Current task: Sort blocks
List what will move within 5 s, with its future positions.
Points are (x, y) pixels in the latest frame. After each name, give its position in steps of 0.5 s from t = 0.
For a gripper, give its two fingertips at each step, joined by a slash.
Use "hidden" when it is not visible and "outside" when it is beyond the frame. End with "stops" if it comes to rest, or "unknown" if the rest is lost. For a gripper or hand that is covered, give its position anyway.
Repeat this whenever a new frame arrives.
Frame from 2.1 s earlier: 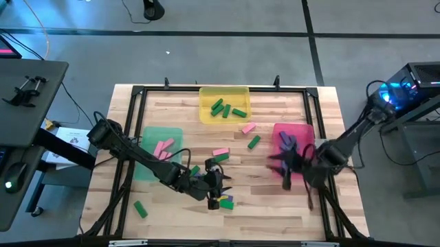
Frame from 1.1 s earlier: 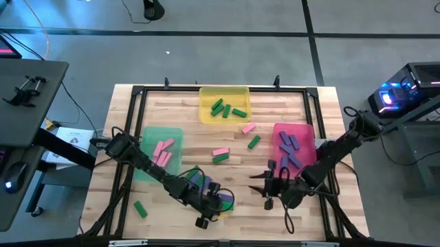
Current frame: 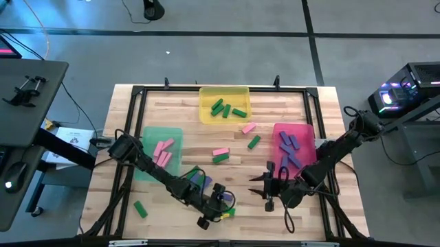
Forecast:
green block: (228, 212) (228, 209) (232, 214) (233, 215) (233, 215) (234, 217) (236, 220) (237, 220) hidden hidden hidden
blue block: (225, 197) (225, 197) (225, 197) (225, 197) (225, 197) (225, 197) (225, 197) (224, 197) (225, 194) (225, 183) (225, 183)
robot's left gripper: (227, 208)/(223, 217) (227, 206)/(224, 216) (227, 208)/(224, 217) (233, 211)/(229, 221) (232, 210)/(230, 222) (231, 209)/(230, 220) (230, 209)/(230, 220) (240, 216)/(237, 228) (237, 211)/(234, 220) (223, 191)/(223, 201) (220, 199)/(216, 208)
robot's right gripper: (249, 188)/(249, 181) (249, 192)/(249, 185) (249, 192)/(249, 184) (250, 192)/(250, 184) (255, 202)/(254, 194) stops

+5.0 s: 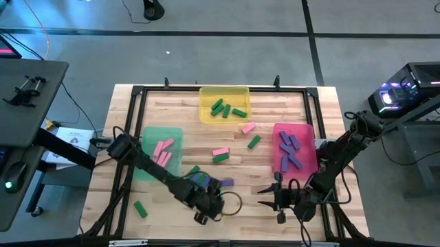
blue block: (225, 183) (225, 183) (225, 183) (225, 183) (225, 183) (225, 183) (225, 183) (225, 183) (225, 183) (225, 183) (255, 164)
robot's left gripper: (220, 199)/(216, 208) (221, 192)/(215, 202) (217, 192)/(214, 197) (233, 188)/(231, 192) (237, 120)/(237, 124) (226, 101)/(228, 105) (221, 96)/(225, 102) (235, 139)/(237, 149) (221, 180)/(224, 192) (213, 182)/(217, 193) (213, 181)/(217, 192)
robot's right gripper: (258, 201)/(258, 193) (258, 201)/(258, 193) (258, 201)/(258, 193) (258, 201)/(258, 193) (258, 200)/(258, 193) (259, 199)/(259, 191) (259, 198)/(259, 191) (255, 193)/(256, 186) (232, 192)/(231, 181) (228, 186)/(228, 178) (243, 182)/(243, 179)

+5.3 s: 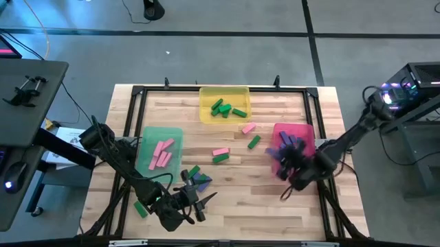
blue block: (274, 153) hidden hidden hidden (296, 147) stops
robot's left gripper: (213, 181)/(217, 192) (212, 180)/(217, 191) (212, 180)/(217, 191) (217, 194)/(220, 205) (192, 230)/(195, 237) (151, 233)/(156, 236) (137, 213)/(139, 215) (150, 214)/(150, 214) (148, 208)/(148, 208) (134, 211)/(138, 214) (145, 207)/(149, 211)
robot's right gripper: (273, 156)/(275, 154) (299, 146)/(302, 144) (289, 152)/(294, 147) (268, 155)/(273, 148) (264, 172)/(267, 163) (261, 174)/(264, 166) stops

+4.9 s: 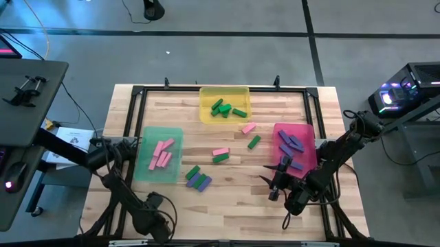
robot's left gripper: (139, 209)/(143, 212) (184, 197)/(186, 201) (189, 195)/(188, 203) (187, 198)/(184, 207) (188, 199)/(187, 204) (215, 178)/(215, 180) (223, 106)/(223, 107) (216, 106)/(218, 109) (209, 104)/(212, 110) (226, 145)/(228, 152) (211, 184)/(214, 190)
robot's right gripper: (260, 175)/(263, 167) (260, 175)/(263, 167) (260, 175)/(263, 167) (260, 175)/(263, 167) (260, 175)/(263, 167) (260, 175)/(263, 167) (259, 174)/(263, 166) (259, 174)/(262, 166) (257, 173)/(260, 165) (256, 173)/(260, 166) (240, 194)/(239, 185)

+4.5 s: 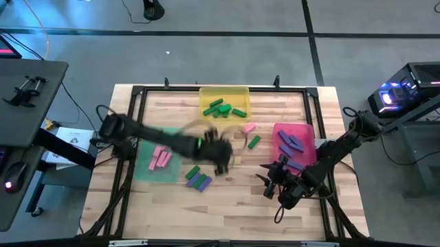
blue block: (204, 184) (204, 184) (204, 184) (205, 188) (206, 193) (205, 195) (220, 186) (263, 167) (297, 151) (295, 150) hidden
green block: (199, 181) (199, 181) (199, 181) (199, 181) (199, 181) (199, 181) (201, 180) (204, 175) (207, 172) stops
robot's left gripper: (226, 145)/(228, 152) (211, 184)/(214, 190) (186, 187)/(190, 191) (189, 189)/(193, 193) (191, 190)/(195, 194) (192, 190)/(195, 194) (192, 190)/(195, 194) (194, 191)/(198, 195) (196, 189)/(200, 194) (197, 188)/(201, 193) (200, 186)/(203, 190)
robot's right gripper: (256, 173)/(260, 166) (240, 194)/(239, 185) (210, 187)/(208, 179) (214, 189)/(212, 182) (214, 198)/(211, 191) (214, 197)/(211, 189) (213, 189)/(213, 188) (262, 168)/(263, 167) (299, 155)/(300, 154) (300, 156)/(301, 155) (296, 158)/(298, 155)

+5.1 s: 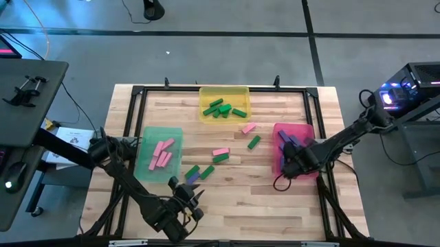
green block: (207, 172) (207, 172) hidden hidden hidden hidden (221, 104) hidden hidden (219, 112) (219, 112)
robot's left gripper: (201, 185)/(204, 189) (206, 178)/(210, 183) (206, 164)/(213, 172) (207, 167)/(214, 175) (210, 172)/(212, 175) (216, 133)/(218, 136) (222, 103)/(224, 105) (217, 101)/(222, 105) (219, 103)/(224, 110) (222, 142)/(225, 151) (216, 147)/(218, 156)
robot's right gripper: (295, 158)/(298, 154) (280, 163)/(284, 156) (269, 191)/(269, 182) (267, 195)/(267, 186) (267, 196)/(267, 186) (265, 193)/(266, 184) stops

